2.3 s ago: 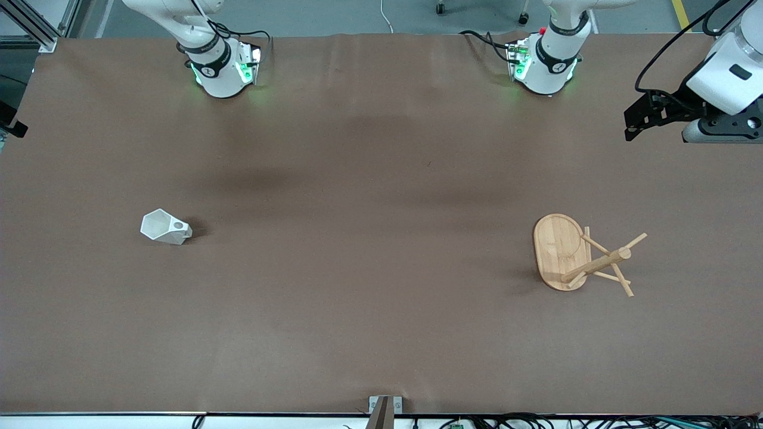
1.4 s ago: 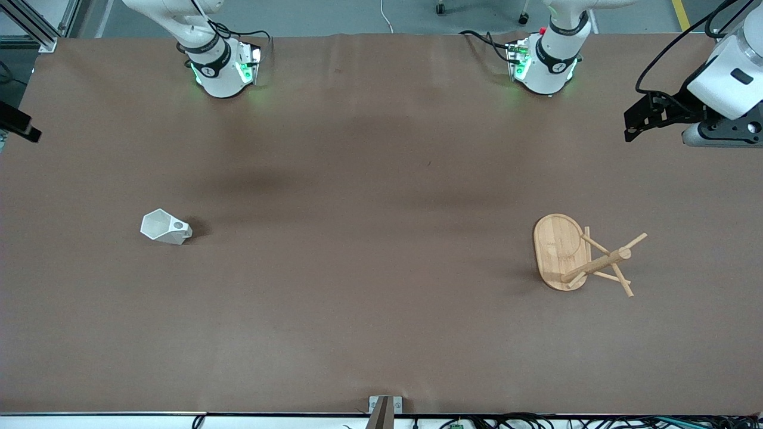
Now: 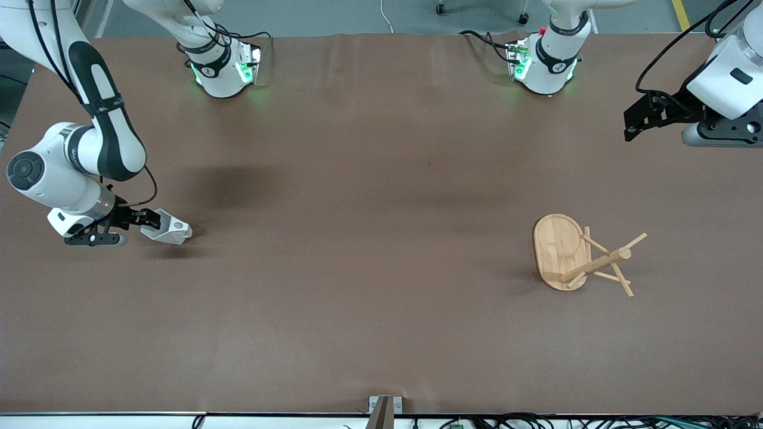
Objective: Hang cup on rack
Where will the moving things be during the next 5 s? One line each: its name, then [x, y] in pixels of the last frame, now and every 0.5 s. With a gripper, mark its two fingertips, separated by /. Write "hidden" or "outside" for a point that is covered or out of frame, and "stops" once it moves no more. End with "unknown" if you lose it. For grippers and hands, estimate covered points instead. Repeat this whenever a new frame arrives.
white faceted cup: [166, 226] [165, 228] [165, 228] [174, 219] [201, 205] [246, 183] [299, 155] [330, 135] [336, 128] [340, 122] [341, 119]
robot's left gripper: [628, 137]/[682, 139] [626, 139]/[679, 141] [624, 140]/[677, 142] [618, 139]/[669, 142] [540, 114]/[589, 129] [439, 68]/[478, 96] [367, 33]/[394, 70] [351, 57]/[371, 94] [352, 77]/[368, 112] [348, 95]/[360, 131] [349, 104]/[360, 134]
robot's right gripper: [126, 226]/[155, 226] [141, 231]/[156, 231] [146, 235]/[149, 235] [133, 228]/[135, 227] [166, 218]/[168, 217] [234, 199]/[235, 197] [304, 165]/[304, 163] [330, 146]/[330, 144] [337, 139]/[337, 137] [343, 131]/[343, 129] [344, 132]/[344, 130]

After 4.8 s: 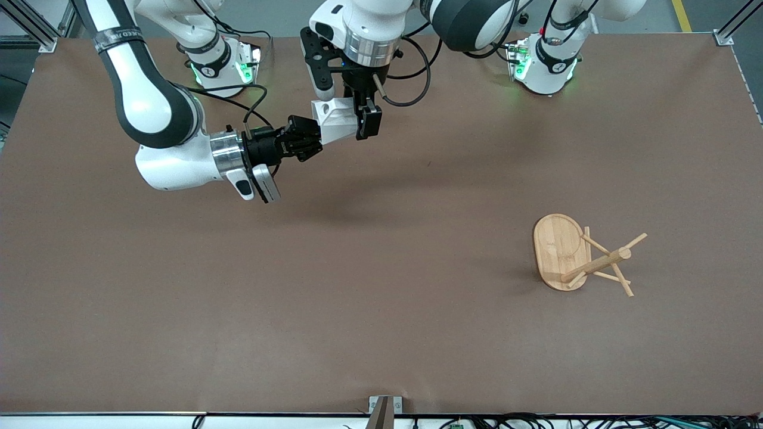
white faceted cup: [341, 119] [341, 119] [351, 133] [361, 148] [432, 189] [499, 224] [530, 228] [548, 224] [564, 230] [568, 239] [579, 252]
robot's left gripper: [349, 101]/[361, 136] [350, 104]/[359, 133] [357, 112]/[369, 141] [372, 128]/[386, 157] [425, 163]/[452, 187] [499, 200]/[533, 216] [520, 200]/[552, 214] [543, 198]/[572, 212] [559, 205]/[587, 219] [560, 215]/[588, 229] [567, 221]/[597, 234]
robot's right gripper: [344, 131]/[344, 129] [344, 131]/[344, 130] [325, 135]/[330, 119] [219, 166]/[245, 154] [84, 181]/[124, 180] [2, 141]/[51, 145] outside/[26, 135] outside/[15, 125] outside/[18, 135] outside/[16, 136] outside/[13, 140]

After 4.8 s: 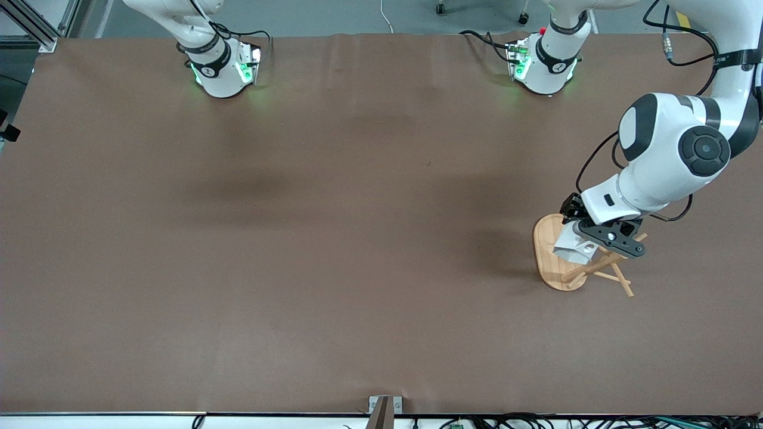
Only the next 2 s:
white faceted cup: [576, 244] [586, 269] [584, 259] stops
robot's left gripper: [567, 220]/[596, 233] [572, 222]/[610, 236] [593, 189]/[639, 195] [622, 148]/[672, 152] [628, 126]/[680, 128]

